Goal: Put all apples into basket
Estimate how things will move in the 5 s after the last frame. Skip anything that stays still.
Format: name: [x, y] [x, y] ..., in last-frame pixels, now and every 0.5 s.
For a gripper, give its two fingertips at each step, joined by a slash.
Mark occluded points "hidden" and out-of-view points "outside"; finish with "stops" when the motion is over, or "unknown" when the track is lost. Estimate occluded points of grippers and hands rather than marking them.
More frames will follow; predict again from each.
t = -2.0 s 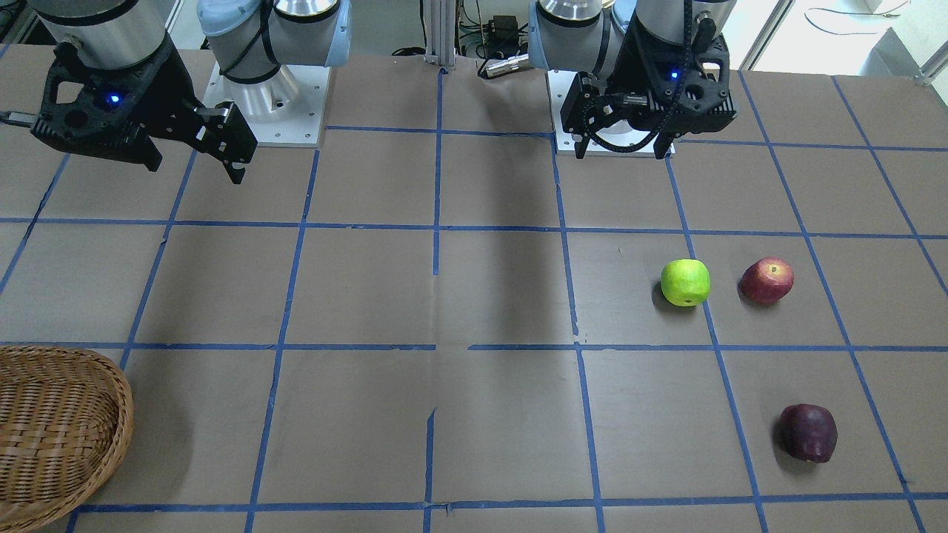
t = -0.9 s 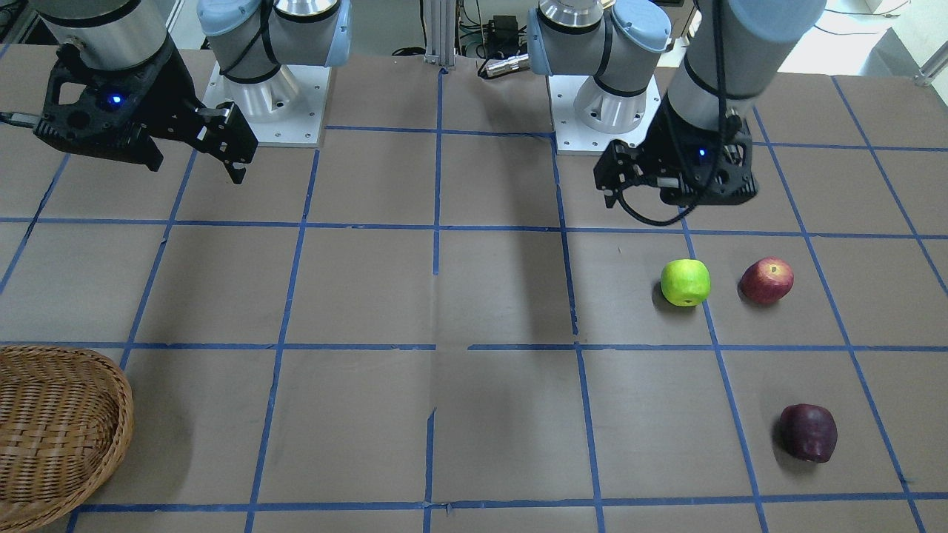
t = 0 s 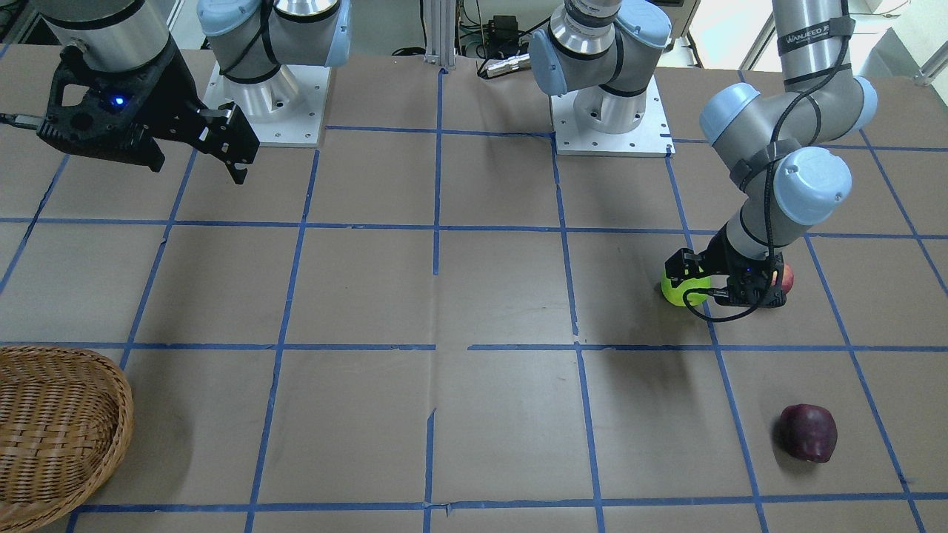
green apple: [684, 281] [683, 284] [627, 291] [528, 300] [451, 307] [438, 310] [426, 312] stops
robot's left gripper: [724, 285]/[674, 283] [699, 279]/[654, 277] [686, 288]/[646, 289] [571, 297]/[529, 301] [455, 304]/[413, 301] [461, 308]/[410, 303] [566, 292]/[511, 296] [735, 271]/[679, 269] [796, 292]/[742, 286] [803, 289]/[752, 284] [791, 286]/[744, 281]
robot's right gripper: [240, 179]/[165, 167] [240, 179]/[164, 168] [240, 180]/[164, 169] [237, 183]/[161, 172] [227, 212]/[152, 199] [225, 250]/[153, 236] [265, 257]/[198, 248] [343, 272]/[283, 261] [419, 280]/[365, 270] [443, 303]/[391, 295] [446, 317]/[396, 309]

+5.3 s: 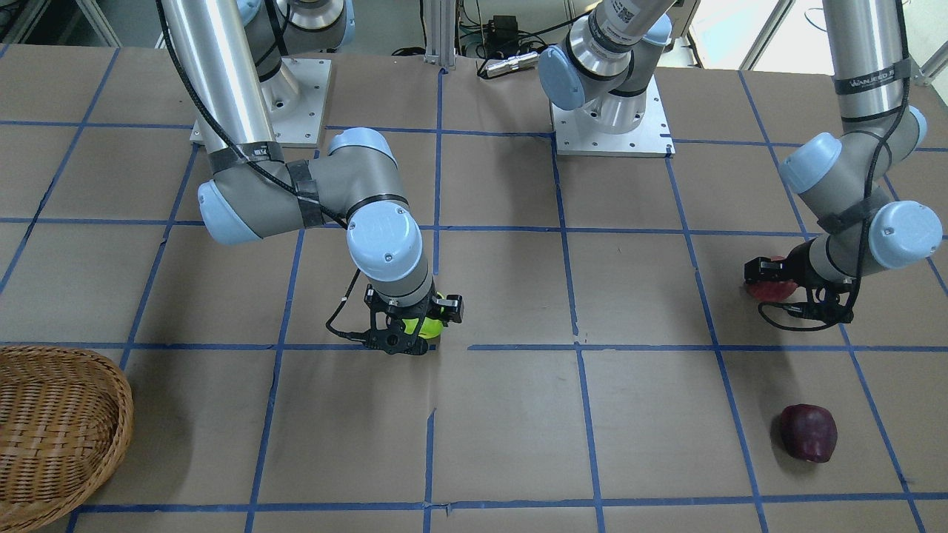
green apple: [424, 317] [252, 350] [81, 384] hidden hidden hidden hidden hidden hidden hidden hidden
red apple: [770, 280] [688, 290] [607, 300] [502, 315] [441, 330] [436, 335] [436, 335] [436, 335] [436, 337] [437, 339] [441, 344]
robot's left gripper: [789, 284]/[747, 279] [770, 298]/[732, 293] [648, 305]/[607, 309] [502, 309]/[461, 319] [459, 322]/[415, 334] [501, 337]/[447, 351] [676, 375]/[623, 388] [797, 408]/[743, 415] [843, 455]/[780, 438] [828, 435]/[773, 416] [820, 427]/[776, 412]
robot's right gripper: [444, 320]/[398, 313] [371, 349]/[320, 338] [135, 392]/[73, 380] outside outside outside [166, 376]/[93, 378] [359, 346]/[298, 339] [443, 323]/[388, 314] [457, 329]/[406, 319] [467, 340]/[418, 329]

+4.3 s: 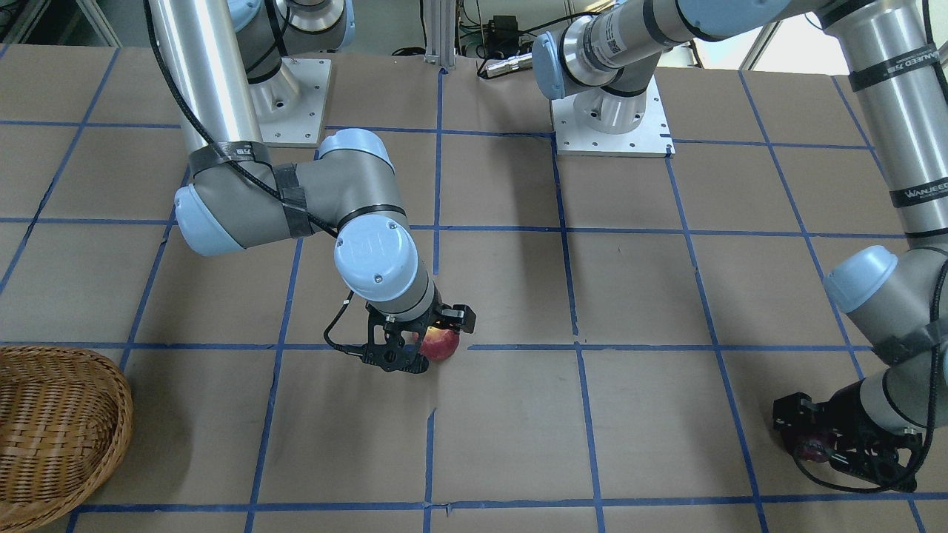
red apple: [436, 338] [439, 342] [443, 346] [279, 357] [114, 368] [49, 387] [31, 409] [12, 431] stops
dark purple apple: [807, 432] [801, 422] [794, 412] [666, 372] [537, 331] [484, 317] [467, 316] [449, 314] [434, 315] stops
robot's left gripper: [837, 444]/[778, 425] [829, 431]/[775, 413] [798, 403]/[754, 391] [694, 337]/[650, 333] [560, 312]/[516, 317] [471, 296]/[428, 302] [466, 300]/[415, 307] [491, 271]/[434, 279] [568, 185]/[505, 187] [656, 153]/[588, 152] [668, 155]/[598, 154]
robot's right gripper: [456, 326]/[403, 316] [463, 333]/[413, 322] [464, 347]/[422, 337] [359, 357]/[310, 344] [146, 373]/[89, 361] [33, 408]/outside [20, 431]/outside [20, 424]/outside [143, 350]/[71, 353] [341, 310]/[275, 316] [434, 304]/[377, 310]

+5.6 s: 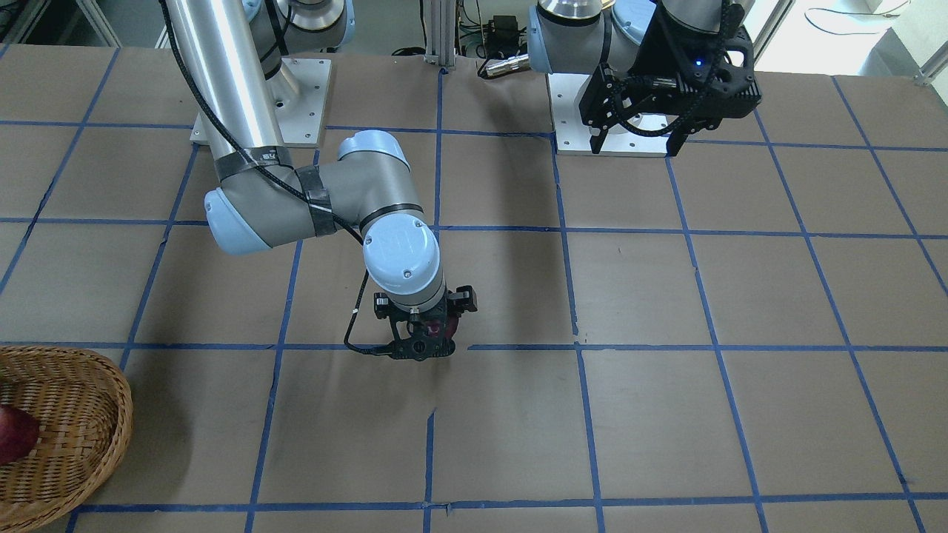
dark purple apple: [430, 318] [428, 323] [373, 336] [179, 369] [115, 396] [77, 422] [48, 442] stops
robot's right gripper: [456, 309]/[404, 313] [453, 321]/[413, 321] [417, 340]/[373, 337] [228, 376]/[173, 370] [89, 401]/[30, 402] [75, 431]/[19, 433] [79, 423]/[8, 424] [76, 347]/outside [181, 247]/[105, 242] [253, 190]/[180, 182] [262, 170]/[192, 162]

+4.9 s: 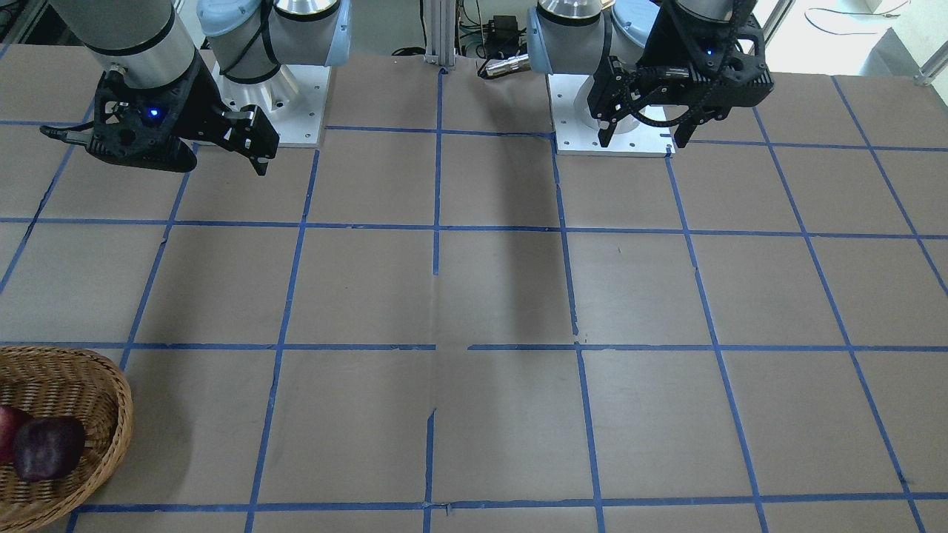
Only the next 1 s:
robot's right gripper: [262, 170]/[191, 162] [256, 170]/[186, 163] [244, 162]/[171, 152]

